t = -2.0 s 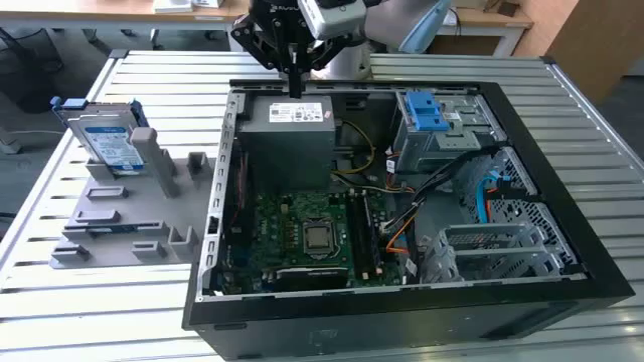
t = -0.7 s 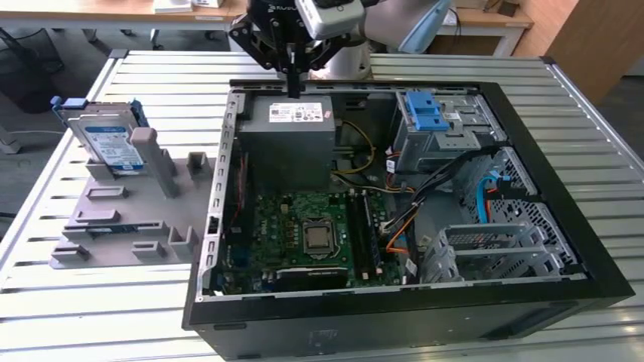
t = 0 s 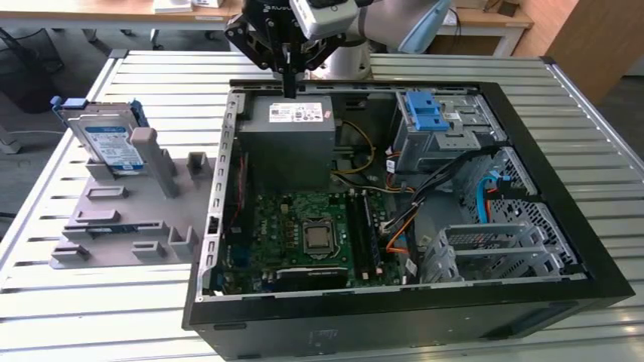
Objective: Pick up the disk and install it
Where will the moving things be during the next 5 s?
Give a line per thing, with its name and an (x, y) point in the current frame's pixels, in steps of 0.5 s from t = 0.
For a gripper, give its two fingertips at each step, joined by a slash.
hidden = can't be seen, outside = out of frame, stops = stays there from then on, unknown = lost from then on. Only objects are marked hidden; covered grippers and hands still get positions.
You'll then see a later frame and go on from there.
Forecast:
gripper: (293, 96)/(292, 96) (292, 96)/(291, 96) (290, 96)/(290, 96) (288, 96)/(288, 96) (287, 95)/(286, 95) (285, 94)/(284, 94) (282, 93)/(282, 93) (275, 92)/(275, 92) (270, 92)/(269, 92) stops

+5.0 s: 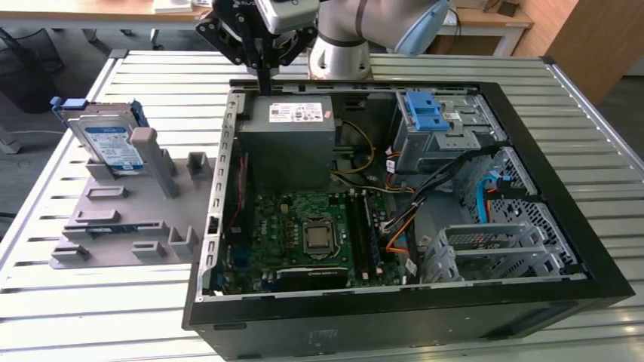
gripper: (269, 92)/(269, 92) (266, 92)/(265, 92) (262, 92)/(261, 92) (258, 92)/(257, 92) (254, 92)/(254, 92) (252, 92)/(252, 92) (250, 92)/(250, 92) stops

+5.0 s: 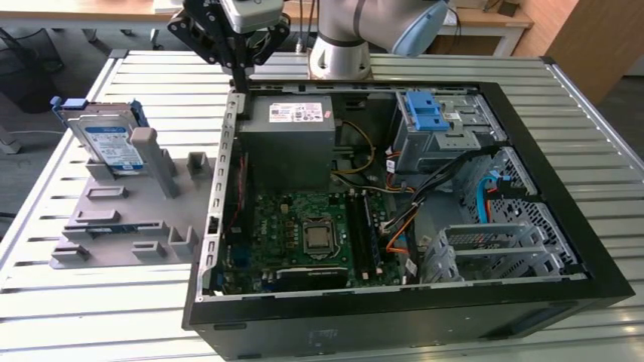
gripper: (246, 92)/(246, 92) (244, 92)/(244, 92) (242, 91)/(241, 91) (236, 91)/(236, 91) (230, 91)/(229, 91) (225, 91)/(224, 90) (218, 90)/(218, 90) (213, 89)/(212, 89) (208, 86)/(208, 86) (203, 85)/(202, 85) (197, 82)/(197, 82)

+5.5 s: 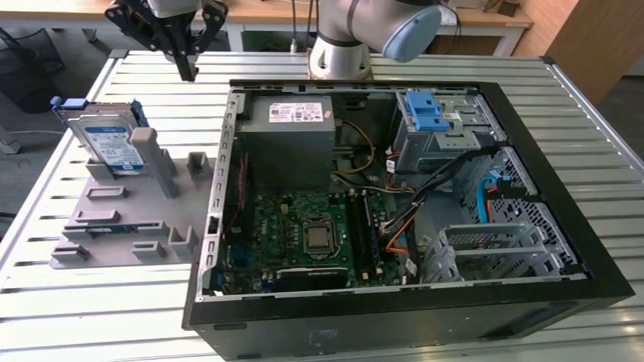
gripper: (192, 81)/(192, 81) (189, 79)/(188, 79) (185, 79)/(184, 79) (181, 79)/(180, 79) (178, 78)/(177, 78) (174, 78)/(173, 78) (169, 77)/(168, 77) (163, 76)/(163, 76) (159, 76)/(158, 76) (153, 75)/(153, 75) (147, 74)/(147, 74)

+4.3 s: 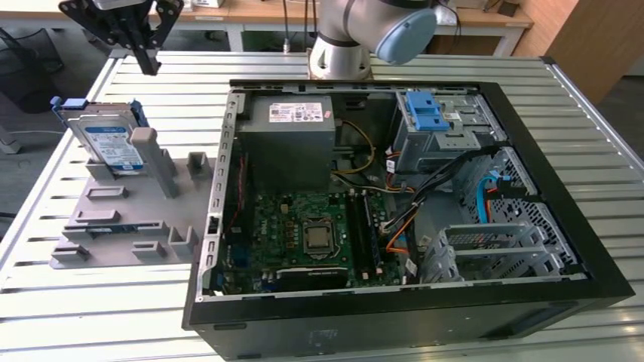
gripper: (156, 75)/(155, 75) (150, 75)/(149, 75) (143, 75)/(142, 75) (138, 76)/(137, 76) (133, 77)/(133, 77) (129, 77)/(128, 77) (123, 77)/(123, 77) (117, 78)/(117, 78) (111, 78)/(110, 78) (104, 78)/(104, 78) (98, 78)/(98, 78)

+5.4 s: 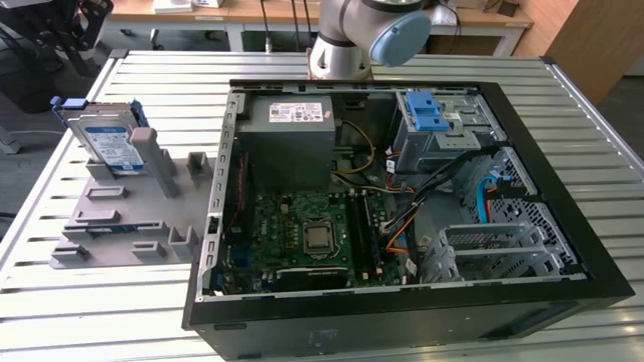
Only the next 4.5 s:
gripper: (94, 78)/(93, 78) (89, 79)/(88, 79) (84, 79)/(84, 79) (79, 79)/(79, 79) (73, 79)/(73, 79) (68, 79)/(68, 79) (63, 80)/(63, 80) stops

